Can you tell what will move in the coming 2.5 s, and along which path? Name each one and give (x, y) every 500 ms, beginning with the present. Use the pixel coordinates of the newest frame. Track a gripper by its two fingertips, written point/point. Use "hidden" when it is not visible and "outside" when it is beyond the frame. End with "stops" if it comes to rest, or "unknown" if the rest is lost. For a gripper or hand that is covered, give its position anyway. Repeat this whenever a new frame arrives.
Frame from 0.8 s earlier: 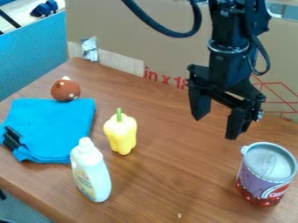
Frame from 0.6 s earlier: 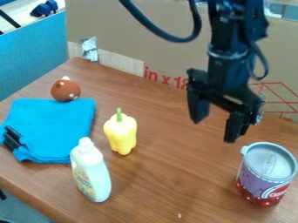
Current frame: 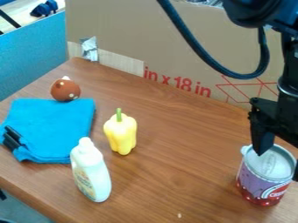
purple and red can: (266, 174) (266, 174) (266, 174) (261, 181) (253, 194) (244, 207)
black robot gripper: (259, 155)/(296, 181) (249, 151)/(287, 172) (244, 150)/(280, 171) (230, 161)/(267, 182) (211, 179)/(250, 200) (191, 198)/(233, 219)

